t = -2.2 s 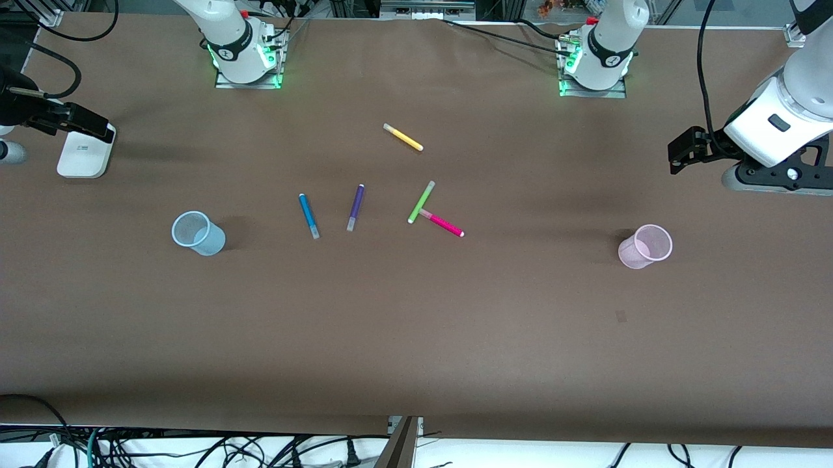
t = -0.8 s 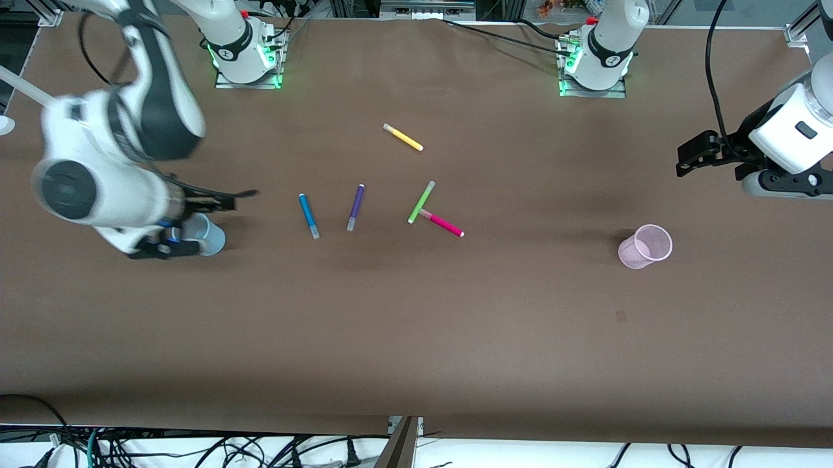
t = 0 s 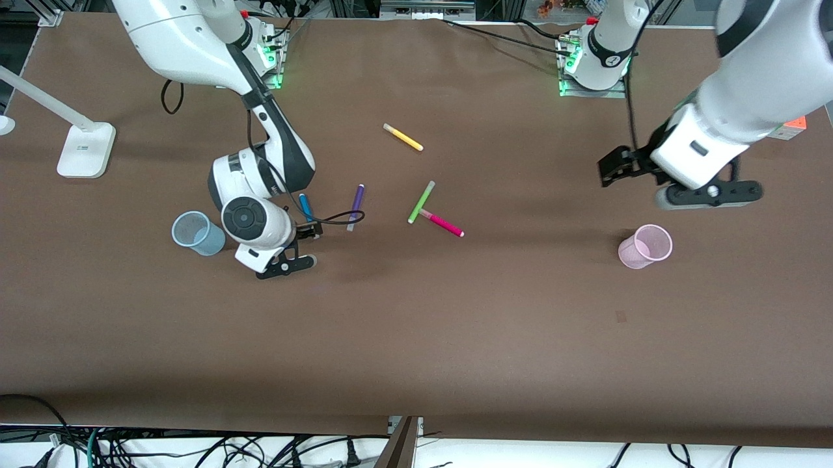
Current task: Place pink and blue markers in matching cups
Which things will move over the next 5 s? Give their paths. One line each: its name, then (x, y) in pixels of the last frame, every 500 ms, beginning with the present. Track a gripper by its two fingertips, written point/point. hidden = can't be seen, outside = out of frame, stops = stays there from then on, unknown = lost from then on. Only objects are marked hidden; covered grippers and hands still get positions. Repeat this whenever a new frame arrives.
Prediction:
blue marker: (308, 216) (308, 216) (308, 216) hidden hidden (210, 218) (198, 231) stops
pink marker: (441, 222) (441, 222) (441, 222) (441, 222) (441, 222) (441, 222) (441, 222) (447, 225) (459, 230) (471, 235) (515, 236)
robot's left gripper: (604, 182)/(655, 179) (523, 212)/(566, 199) (464, 231)/(495, 208) (451, 234)/(475, 206) (451, 240)/(468, 208) (441, 232)/(459, 204) (435, 236)/(451, 208) (434, 236)/(448, 211) (434, 232)/(441, 221) (454, 241)/(457, 236) (511, 240)/(514, 233)
robot's right gripper: (277, 243)/(311, 234) (287, 242)/(320, 233) (299, 240)/(320, 234) (306, 241)/(311, 239) (263, 245)/(269, 241) (227, 241)/(230, 235) (208, 240)/(209, 233) (200, 231)/(199, 225) (198, 227)/(197, 220) (187, 242)/(189, 214) (151, 247)/(168, 221)

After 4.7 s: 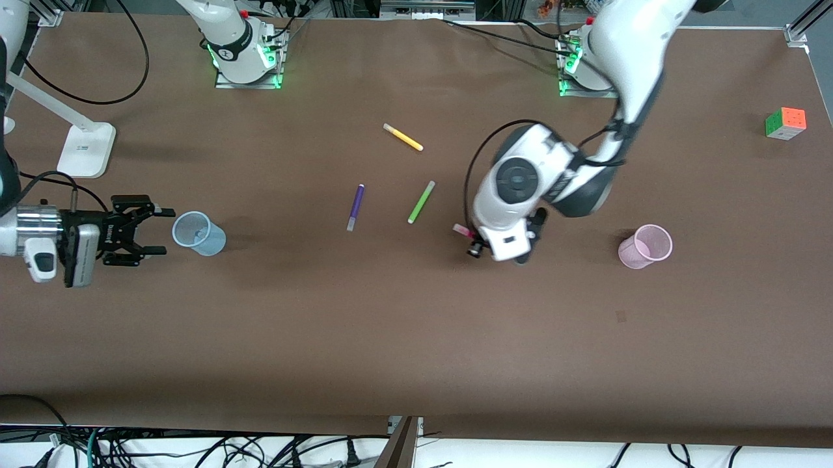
pink marker: (476, 238) (549, 235) (616, 235) (656, 232) (660, 228) (652, 235) (645, 246) stops
robot's left gripper: (477, 243)/(480, 237) (552, 241)/(555, 234) (630, 242)/(632, 235) (654, 236)/(656, 230) (658, 230)/(658, 224) (653, 232)/(653, 226) (658, 242)/(658, 219) (678, 246)/(684, 213) (659, 197)/(688, 169) (617, 173)/(659, 151) (614, 171)/(660, 153)
robot's right gripper: (166, 249)/(175, 215) (149, 242)/(175, 226) (133, 213)/(174, 214) (105, 156)/(152, 162) (79, 140)/(128, 146) (72, 145)/(122, 150) stops

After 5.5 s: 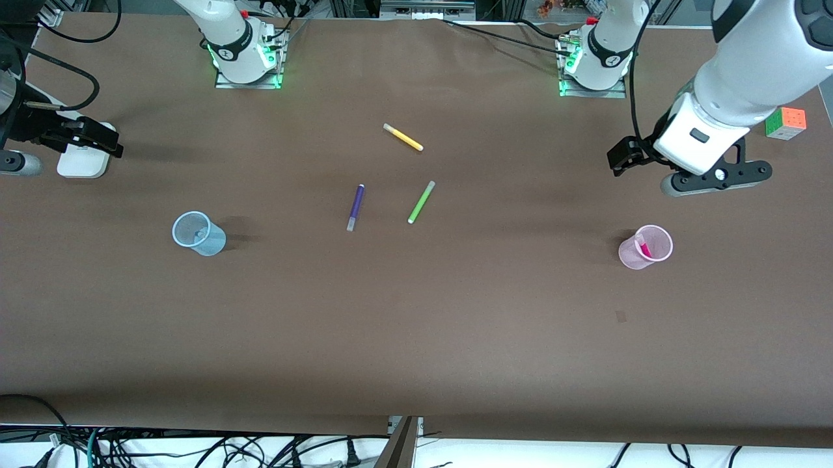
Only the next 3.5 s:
robot's left gripper: (617, 171)/(668, 164) (632, 168)/(687, 165) (652, 165)/(707, 165) stops

